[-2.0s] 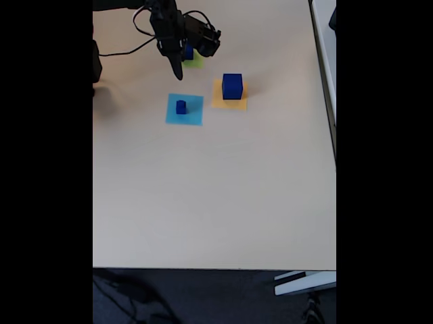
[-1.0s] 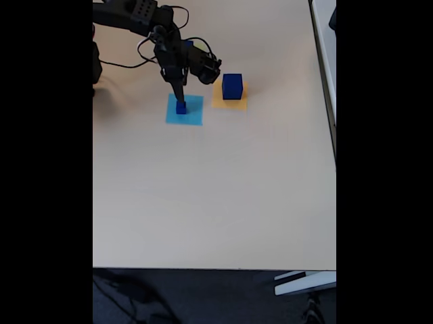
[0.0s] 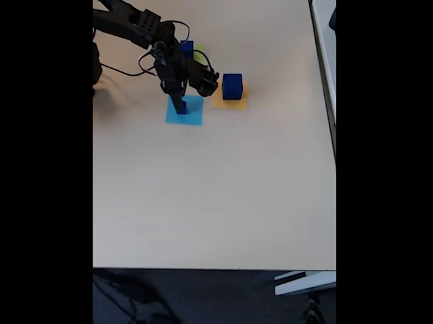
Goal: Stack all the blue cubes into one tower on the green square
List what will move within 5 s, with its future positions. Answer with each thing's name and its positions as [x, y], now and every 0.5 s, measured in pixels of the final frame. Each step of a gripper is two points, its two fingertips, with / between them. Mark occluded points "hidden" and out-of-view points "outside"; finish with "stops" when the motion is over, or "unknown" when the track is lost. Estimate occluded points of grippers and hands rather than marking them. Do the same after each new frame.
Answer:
tiny blue cube: [181, 103] [181, 103] [181, 103] [181, 99] [183, 74] [186, 48] [186, 40] stops
gripper: [184, 98]/[182, 111] [183, 100]/[181, 111] [183, 101]/[183, 103] [184, 101]/[183, 102] [187, 73]/[186, 74] [189, 47]/[189, 48] [190, 42]/[190, 43] stops

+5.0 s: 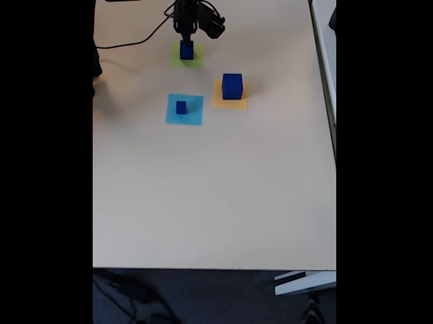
gripper: [190, 42]/[190, 44] [190, 43]/[190, 50] [204, 30]/[206, 46] [211, 49]/[213, 69] [194, 84]/[196, 106] [190, 89]/[192, 111] [186, 100]/[186, 121] [187, 101]/[188, 122] [185, 101]/[186, 121] [185, 102]/[185, 114] [184, 103]/[184, 107]

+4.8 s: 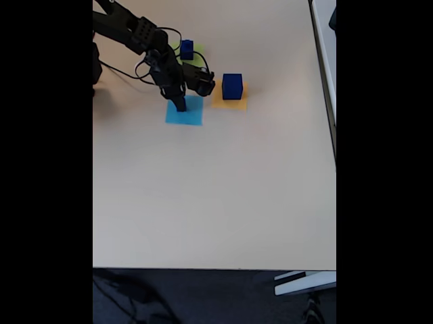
small blue cube: [181, 105] [180, 104] [207, 86] [216, 82] [226, 78] [235, 74] stops
gripper: [184, 102]/[184, 109] [183, 101]/[183, 106] [211, 84]/[210, 89] [234, 67]/[234, 72] [240, 63]/[240, 68] [239, 73]/[239, 77] [236, 75]/[236, 80] [237, 75]/[237, 80] [238, 75]/[238, 80] stops

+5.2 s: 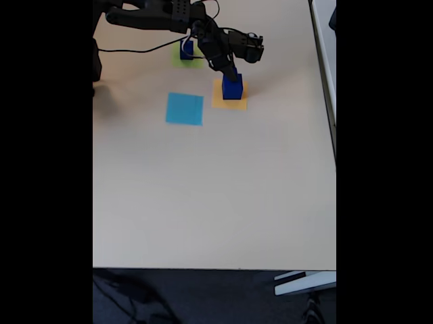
gripper: [237, 72]/[237, 77] [237, 74]/[237, 83] [241, 67]/[244, 83] [241, 18]/[245, 35] [213, 15]/[215, 32] [203, 22]/[205, 39] [199, 28]/[200, 44] [192, 36]/[193, 50] [194, 38]/[195, 51] [194, 40]/[195, 53] [192, 41]/[194, 52]

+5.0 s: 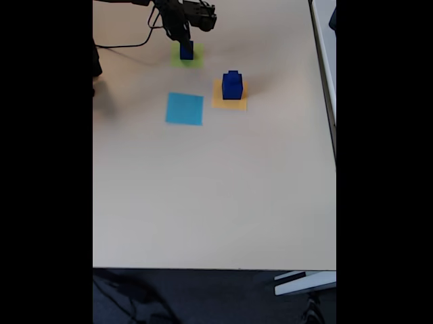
tiny blue cube: [187, 43] [187, 43] [187, 43] [189, 41] [200, 43] [217, 55] [229, 69] [234, 70] stops
gripper: [192, 41]/[194, 52] [191, 42]/[192, 49] [190, 44]/[191, 49] [188, 46]/[189, 48] [206, 32]/[206, 33] [220, 54]/[220, 56] [231, 68]/[232, 70] [236, 68]/[236, 69] stops

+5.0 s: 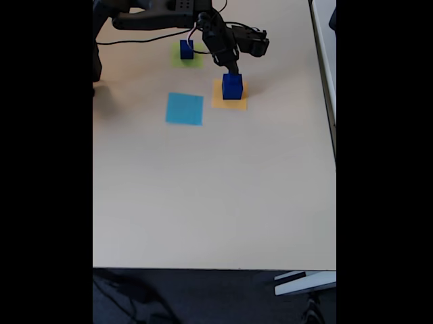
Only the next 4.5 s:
gripper: [238, 70]/[238, 71] [236, 72]/[236, 73] [235, 72]/[237, 78] [243, 47]/[245, 54] [224, 32]/[226, 45] [207, 20]/[208, 43] [194, 34]/[194, 55] [191, 40]/[192, 58] [191, 44]/[192, 52] [192, 52]/[192, 60]

